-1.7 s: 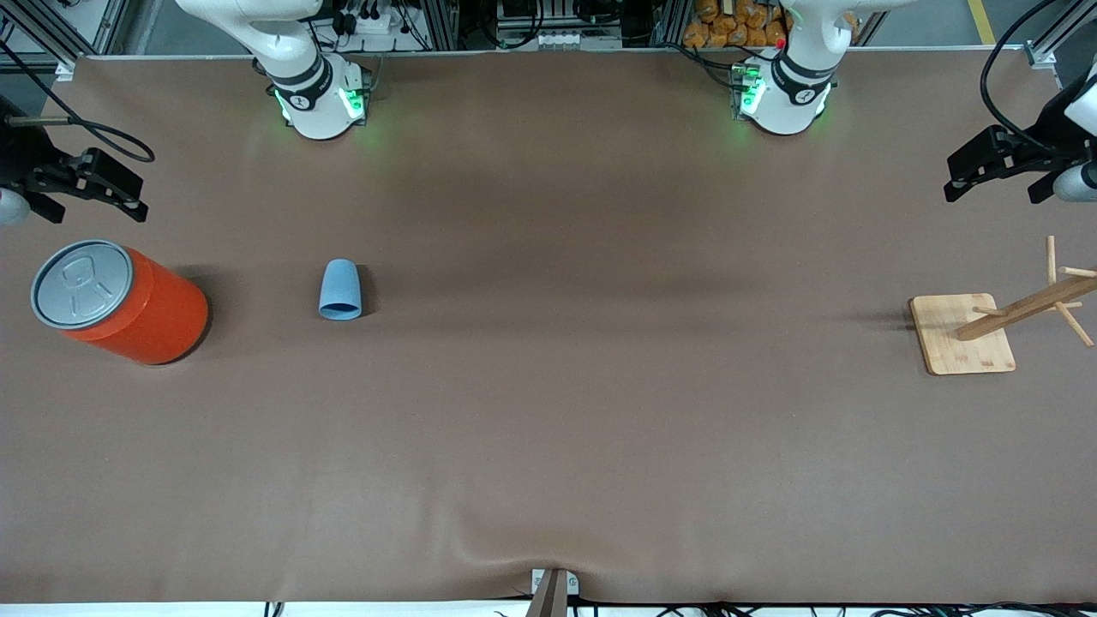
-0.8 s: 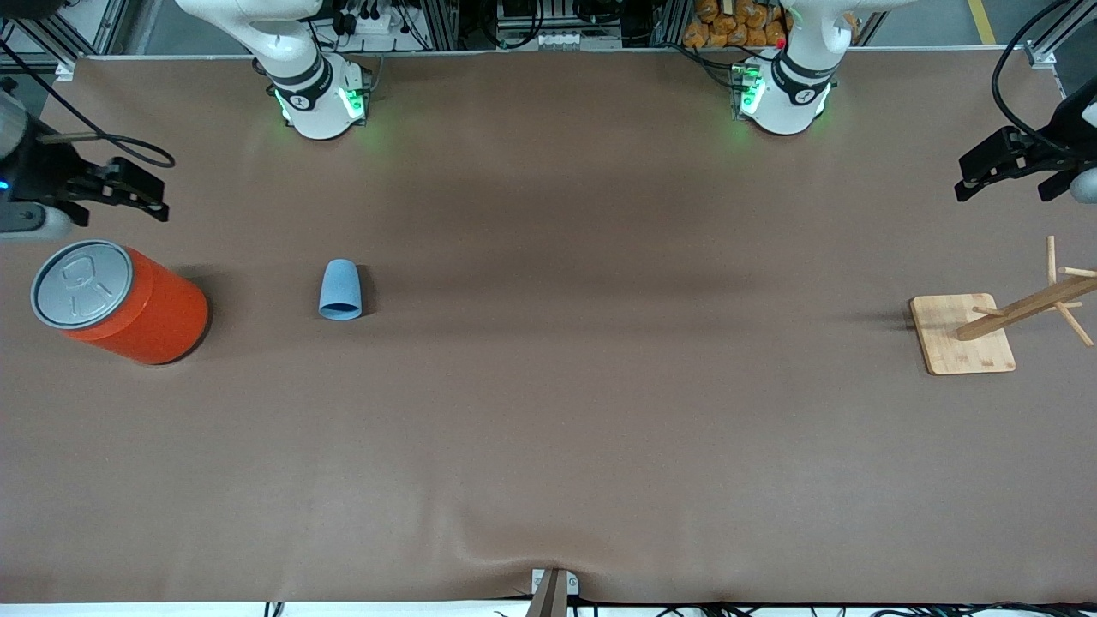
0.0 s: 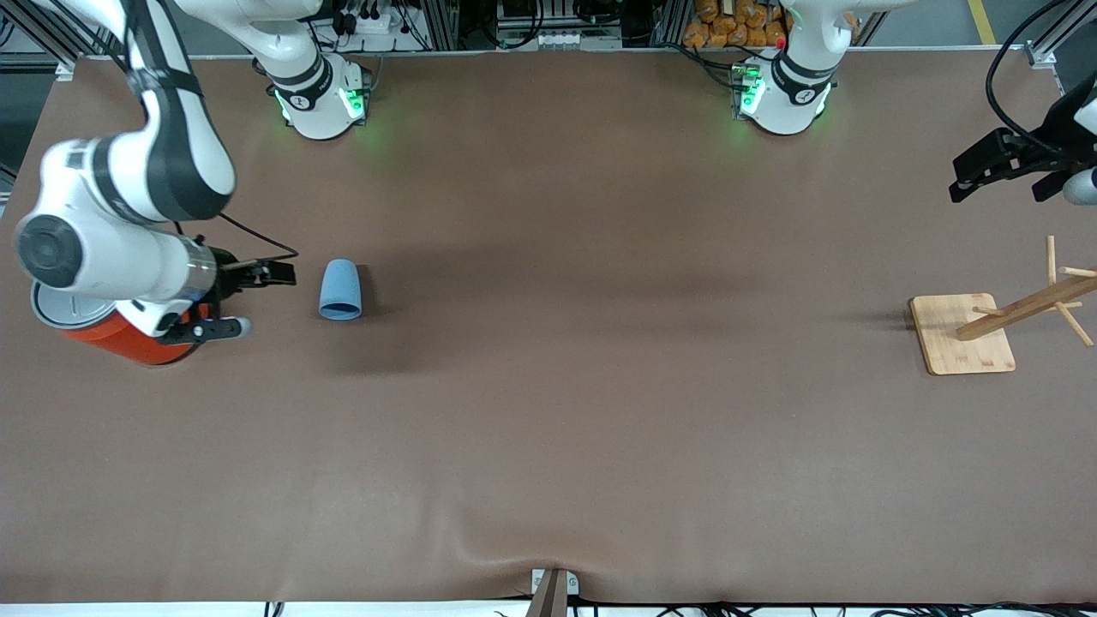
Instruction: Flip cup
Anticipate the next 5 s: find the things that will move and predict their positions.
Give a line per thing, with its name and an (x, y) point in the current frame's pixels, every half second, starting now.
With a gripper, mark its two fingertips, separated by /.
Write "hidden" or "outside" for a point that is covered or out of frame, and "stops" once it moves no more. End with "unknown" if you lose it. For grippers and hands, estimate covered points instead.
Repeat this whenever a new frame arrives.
blue cup: (341, 290) (341, 290) (341, 290) (341, 290) (341, 290) (342, 291) (387, 294) hidden hidden (598, 274) (596, 283)
robot's left gripper: (955, 197)/(1031, 195) (959, 197)/(1035, 195) (973, 199)/(1049, 195) (977, 199)/(1053, 194) (978, 199)/(1053, 194) (977, 199)/(1052, 194) (977, 199)/(1052, 194) (977, 199)/(1052, 194) (936, 208)/(1002, 208) (851, 243)/(906, 247) (782, 253)/(827, 257)
robot's right gripper: (240, 285)/(290, 279) (281, 294)/(325, 291) (296, 292)/(339, 287) (305, 295)/(347, 290) (316, 299)/(357, 295) (322, 299)/(357, 295) (360, 307)/(396, 302) (487, 304)/(524, 286) (583, 299)/(595, 265) (608, 295)/(609, 263) (605, 301)/(606, 267)

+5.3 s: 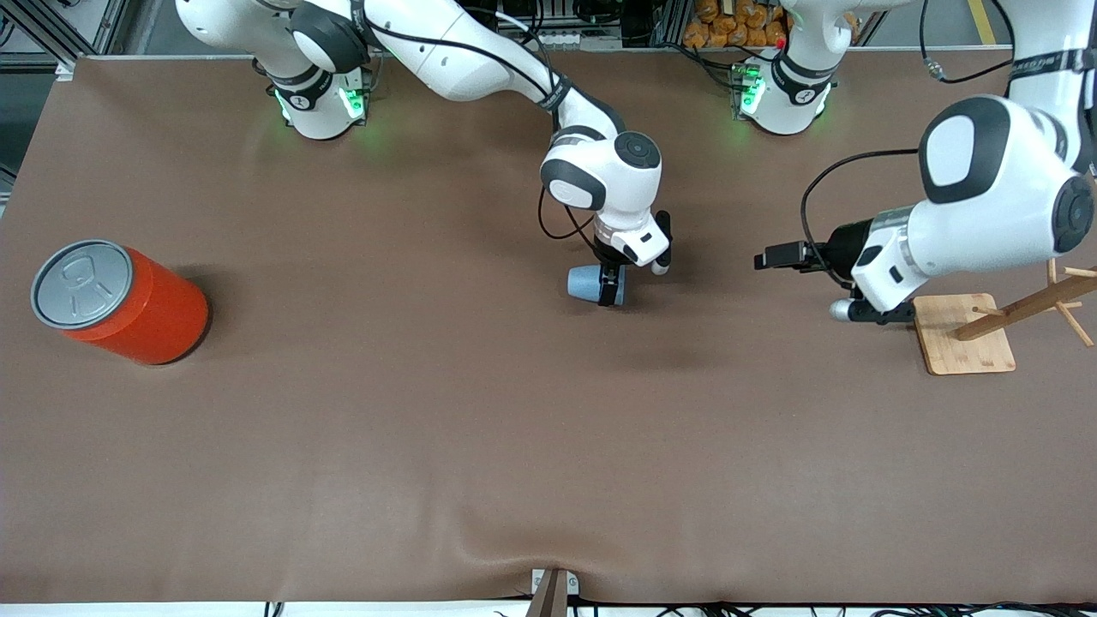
blue cup: (596, 284) (595, 296) (595, 297) (595, 297) (595, 297) (595, 297) (595, 297) (595, 297) (595, 297) (606, 301) (661, 327)
robot's left gripper: (756, 264)/(797, 267) (724, 277)/(756, 279) (694, 290)/(712, 301) (671, 291)/(683, 305) (637, 288)/(646, 301) (631, 291)/(639, 301) (615, 293)/(624, 302) (612, 292)/(620, 299) (607, 290)/(612, 293) (609, 296)/(610, 296) (670, 322)/(671, 323)
robot's right gripper: (602, 305)/(604, 268) (588, 288)/(593, 247) (461, 339)/(492, 293) (315, 386)/(361, 345) (243, 368)/(300, 346) (132, 287)/(201, 292) (71, 227)/(138, 232) (77, 222)/(147, 226) stops

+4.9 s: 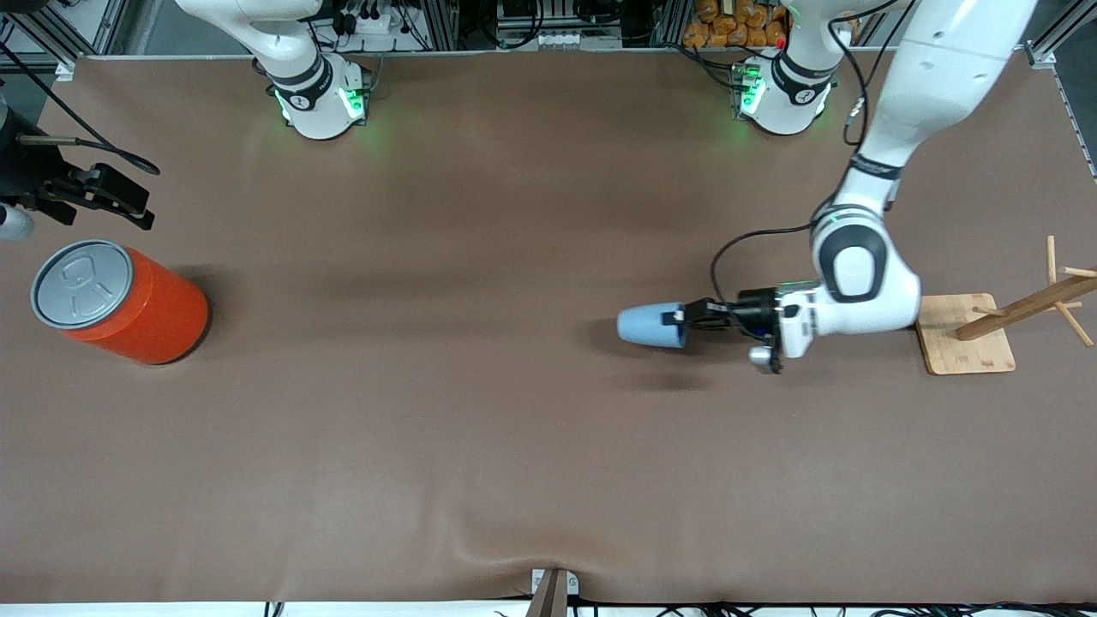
blue cup: (653, 326) (732, 338) (823, 336) (869, 338) (850, 338) (830, 338) (812, 338) stops
robot's left gripper: (661, 319)/(662, 320) (739, 331)/(741, 332) (827, 330)/(829, 330) (857, 335)/(860, 335) (825, 343)/(827, 342) (805, 340)/(812, 339) (799, 345)/(839, 340) (860, 329)/(918, 324) (909, 302)/(975, 295) (943, 223)/(1016, 213) (913, 209)/(984, 196)

